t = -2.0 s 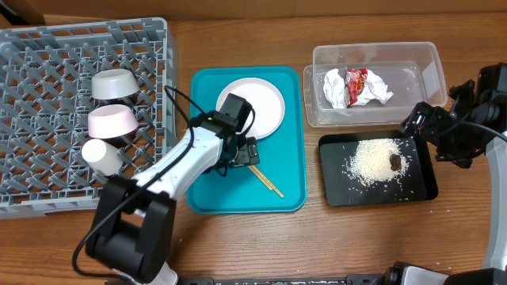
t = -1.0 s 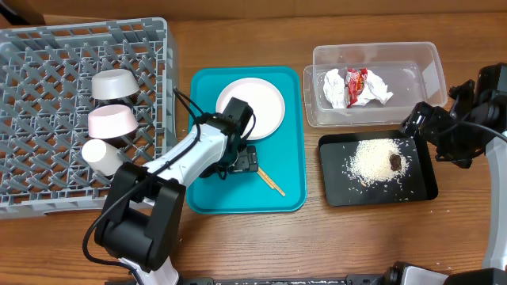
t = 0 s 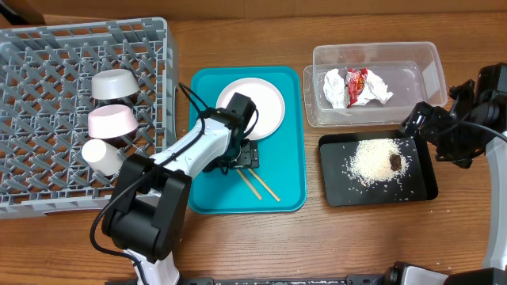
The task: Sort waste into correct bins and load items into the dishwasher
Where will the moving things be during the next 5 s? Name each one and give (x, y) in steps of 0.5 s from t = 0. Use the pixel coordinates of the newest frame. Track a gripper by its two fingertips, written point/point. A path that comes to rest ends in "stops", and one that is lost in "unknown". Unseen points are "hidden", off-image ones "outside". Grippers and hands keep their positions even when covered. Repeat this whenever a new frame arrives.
wooden chopstick: (250, 169) (238, 173) (231, 168) (224, 164) (220, 161) (192, 128) (154, 121) (155, 132) stops
wooden chopstick: (234, 165) (228, 165) (222, 162) (217, 158) stops
robot's left gripper: (215, 168)/(248, 165) (226, 169)/(234, 168) (222, 162)/(225, 162) (220, 159)/(222, 159) (218, 150)/(219, 150) (196, 114)/(196, 114) (140, 98)/(140, 98) (143, 122)/(155, 120) (168, 130)/(169, 130) (172, 147)/(172, 147) (170, 151)/(170, 151)

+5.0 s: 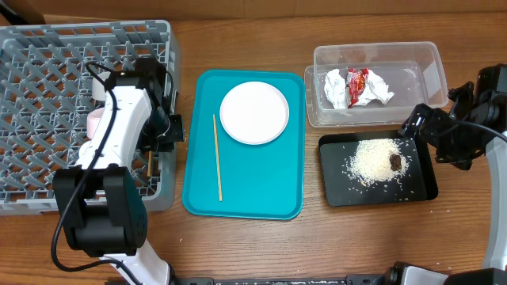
wooden chopstick: (217, 158) (217, 158) (217, 158) (216, 158) (200, 146) (159, 116) (145, 107) (150, 112) (154, 116) stops
pale pink plate: (254, 112) (254, 112) (254, 112) (254, 112) (254, 112) (254, 112) (254, 112) (254, 112) (254, 112) (248, 116) (227, 105)
robot's left gripper: (170, 151)/(170, 151) (189, 144)/(196, 143) (204, 144)/(240, 142) (213, 168)/(223, 168) (215, 164)/(215, 164) (168, 115)/(168, 115) (144, 113)/(149, 112) (172, 110)/(186, 108) (252, 104)/(273, 114) (263, 138)/(274, 146) (257, 141)/(257, 141)

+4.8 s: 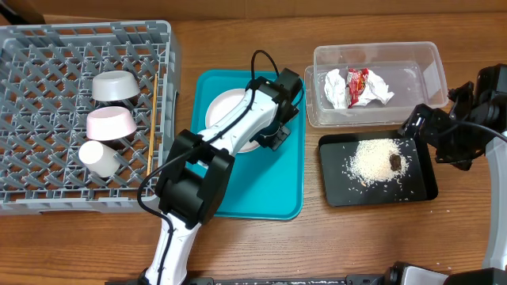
pale pink plate: (239, 120) (208, 82) (179, 79) (161, 87) (159, 96) stops
robot's left gripper: (264, 142)/(264, 142) (242, 102)/(242, 102) (184, 78)/(185, 78) (178, 83)/(178, 83) (149, 92)/(165, 86) (123, 100)/(166, 96) (116, 132)/(163, 125) (111, 193)/(163, 189) (118, 210)/(169, 207) stops
robot's right gripper: (400, 131)/(437, 152) (400, 131)/(437, 152) (400, 131)/(437, 152) (400, 131)/(437, 152) (400, 131)/(437, 152) (371, 103)/(409, 114) (353, 109)/(392, 116) (380, 146)/(426, 148) (381, 145)/(427, 148) (385, 149)/(431, 150) (373, 156)/(417, 148)

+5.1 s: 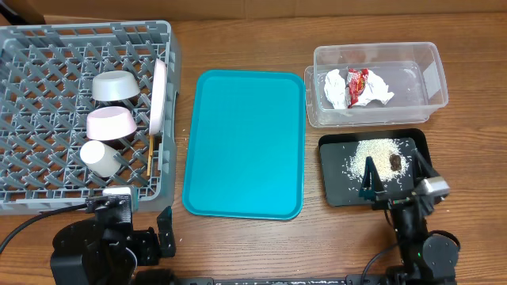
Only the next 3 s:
robot's left gripper: (119, 213)/(170, 209) (119, 213)/(170, 209) (119, 213)/(170, 209) (126, 180)/(175, 180) (143, 160)/(187, 162) (148, 167)/(190, 168) (148, 167)/(190, 168)

